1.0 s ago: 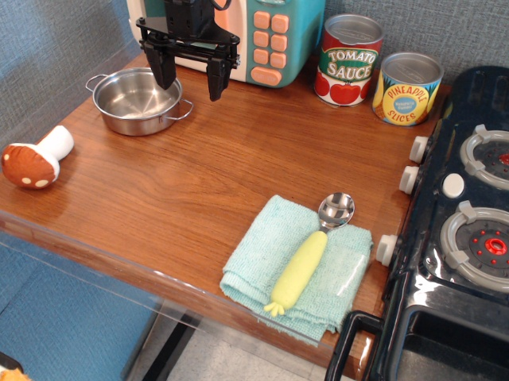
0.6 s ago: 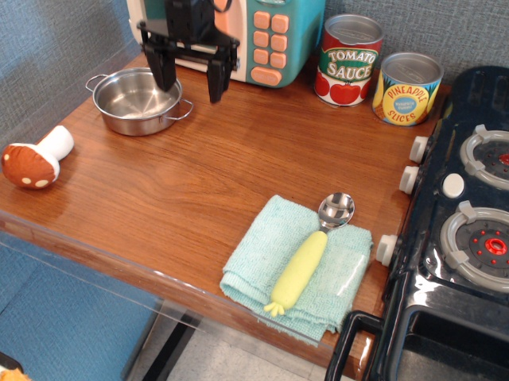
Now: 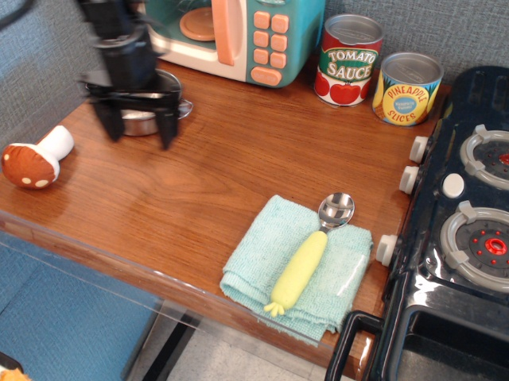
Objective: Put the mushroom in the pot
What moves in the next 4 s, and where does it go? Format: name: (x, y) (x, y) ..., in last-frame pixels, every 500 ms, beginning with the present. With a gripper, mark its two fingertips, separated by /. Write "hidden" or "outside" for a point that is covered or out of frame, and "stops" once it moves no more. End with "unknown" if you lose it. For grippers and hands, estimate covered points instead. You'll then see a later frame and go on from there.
plush mushroom with brown cap: (37, 159) (37, 159) (37, 159) (46, 141) (62, 111) (77, 81) (119, 67) (125, 73) (128, 98)
black robot gripper: (115, 140)/(166, 148) (35, 144)/(82, 155) (10, 143)/(52, 154) (10, 128)/(48, 137) (27, 102)/(61, 110) (44, 76)/(75, 84) (90, 64)/(115, 70) (94, 63)/(133, 69) (109, 60)/(157, 71)

